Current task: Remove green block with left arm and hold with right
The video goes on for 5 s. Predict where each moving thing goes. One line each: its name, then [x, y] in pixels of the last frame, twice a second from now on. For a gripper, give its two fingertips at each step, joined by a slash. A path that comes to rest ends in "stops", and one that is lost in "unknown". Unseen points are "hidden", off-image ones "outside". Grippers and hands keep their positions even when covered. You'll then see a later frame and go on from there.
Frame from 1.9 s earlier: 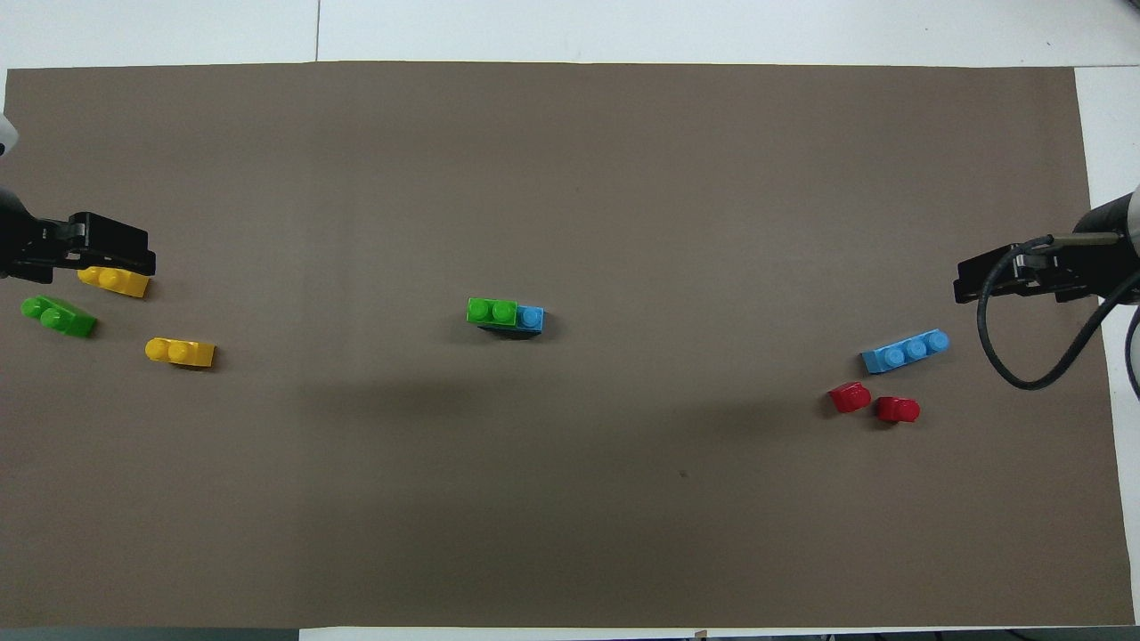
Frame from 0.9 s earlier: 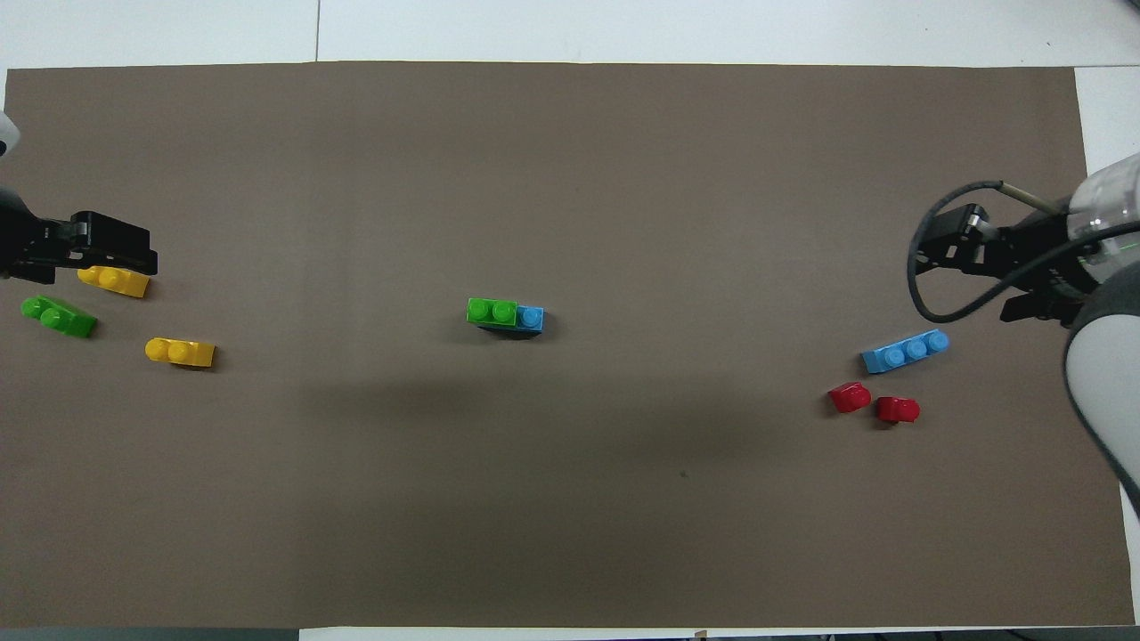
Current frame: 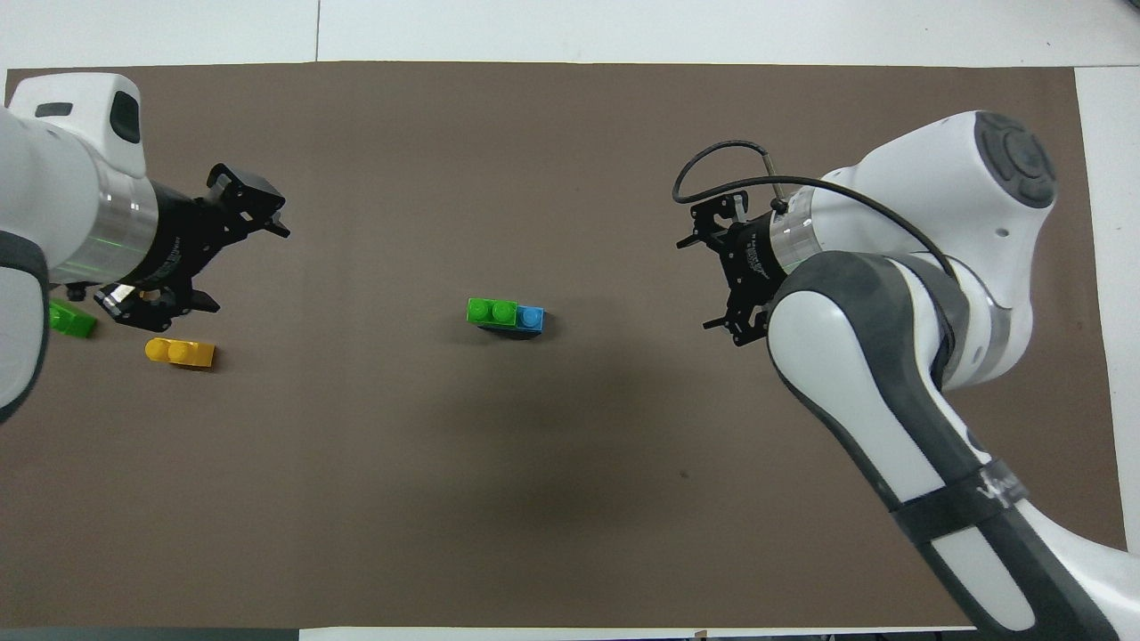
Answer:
green block: [492, 312] [492, 312] [492, 312] [492, 312] [492, 312] [492, 312] [492, 317] [490, 317] [471, 296] [410, 271] [292, 254]
long blue block: [508, 319] [508, 319] [508, 319] [508, 319] [508, 319] [508, 319] [508, 321] [508, 322] [508, 319] [521, 301] [635, 258]
robot's left gripper: [274, 228]/[208, 296] [348, 236]/[316, 319] [442, 247]/[434, 325] [469, 260]/[472, 331] [462, 271]/[466, 336] [468, 273]/[474, 338] [475, 279]/[481, 343] [475, 289]/[478, 335] [474, 296]/[476, 320] [405, 257]/[407, 284] [275, 231]/[270, 258]
robot's right gripper: [709, 320]/[684, 247] [636, 323]/[622, 251] [595, 336]/[584, 269] [570, 342]/[561, 278] [544, 343]/[538, 280] [534, 349]/[528, 290] [531, 331]/[529, 309] [531, 331]/[529, 309] [533, 322]/[531, 299] [531, 323]/[529, 300] [669, 252]/[662, 227]

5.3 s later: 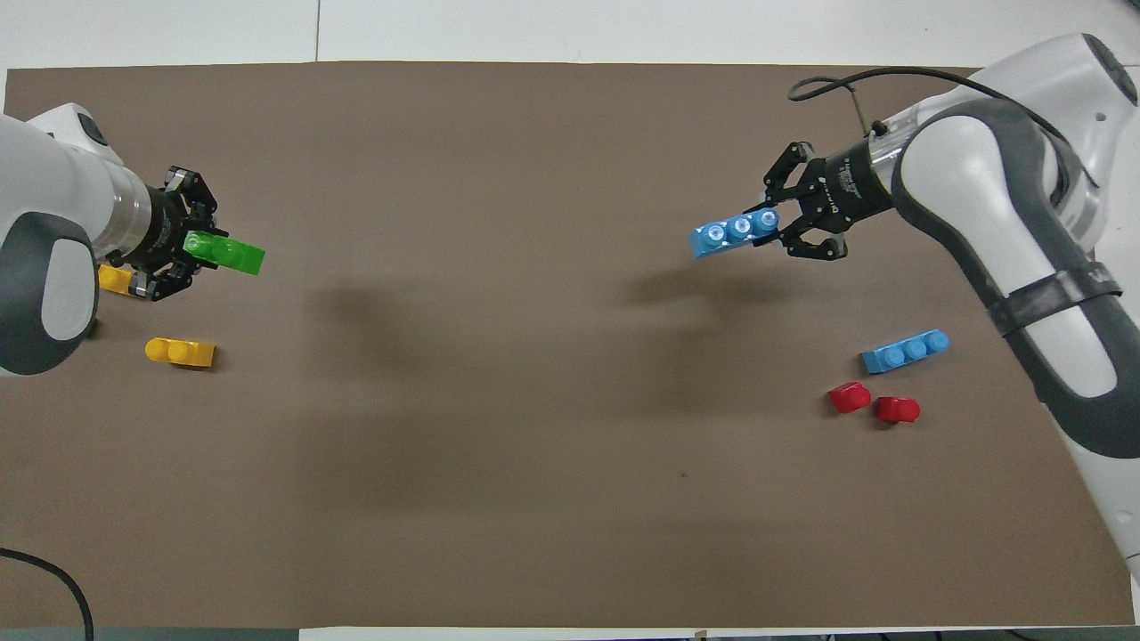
long blue block: [736, 231] [780, 256] [825, 280] stops
robot's left gripper: [217, 232]/[209, 258] [209, 230]/[200, 253] [225, 234]/[215, 255] [230, 236]/[220, 256] [231, 219]/[208, 264] [206, 189]/[165, 243] [167, 203]/[93, 237] [117, 256]/[19, 272] [114, 289]/[13, 299] stops
robot's right gripper: [755, 241]/[747, 217] [833, 263]/[825, 240] [840, 285]/[833, 263] [851, 290]/[844, 268] [858, 298]/[842, 249] [914, 277]/[880, 214] [1018, 298]/[935, 266] [1075, 299]/[978, 302] [1080, 290]/[982, 295] stops

